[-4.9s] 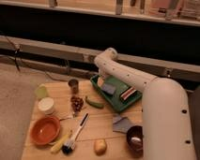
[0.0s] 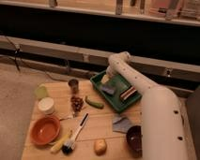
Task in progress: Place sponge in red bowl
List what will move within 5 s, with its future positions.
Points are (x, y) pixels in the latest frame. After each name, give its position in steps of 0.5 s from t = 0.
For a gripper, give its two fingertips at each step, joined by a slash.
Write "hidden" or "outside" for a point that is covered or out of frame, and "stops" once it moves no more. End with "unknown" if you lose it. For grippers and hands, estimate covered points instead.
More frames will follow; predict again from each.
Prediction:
blue sponge: (108, 90) (108, 90) (107, 89) (108, 90) (108, 91) (108, 92) (109, 92) (109, 93) (108, 95) stops
green tray: (117, 88) (117, 88) (117, 88) (117, 88) (117, 88) (117, 88) (117, 88) (117, 88) (116, 90) (115, 90) (114, 91)
robot's right gripper: (105, 83)/(116, 74) (105, 83)/(116, 74) (108, 82)/(120, 72) (111, 89)/(122, 80) (111, 92)/(122, 82) (109, 89)/(120, 78) (109, 90)/(119, 79) (108, 94)/(118, 83) (108, 98)/(118, 86) (108, 99)/(118, 87) (105, 99)/(115, 86)

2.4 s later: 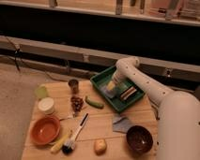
blue sponge: (108, 92) (109, 92) (109, 93) (108, 94) (107, 95) (107, 95) (107, 94) (109, 91) (110, 90) (110, 90) (113, 86)
green tray: (117, 88) (117, 88) (117, 88) (116, 89) (115, 90) (114, 91) stops
robot's right gripper: (109, 90)/(120, 79) (109, 89)/(119, 78) (108, 94)/(118, 82) (107, 97)/(117, 85) (108, 99)/(118, 87) (106, 99)/(116, 86) (105, 95)/(111, 87) (107, 91)/(108, 90) (106, 92)/(109, 88) (103, 95)/(112, 84) (103, 96)/(112, 83)

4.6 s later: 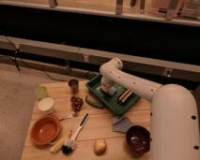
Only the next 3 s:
blue sponge: (110, 90) (113, 86) (114, 85) stops
robot's right gripper: (102, 96)/(112, 83) (103, 96)/(113, 84) (103, 95)/(113, 83) (103, 93)/(113, 80) (108, 89)/(118, 78) (107, 89)/(118, 79) (109, 90)/(116, 83)

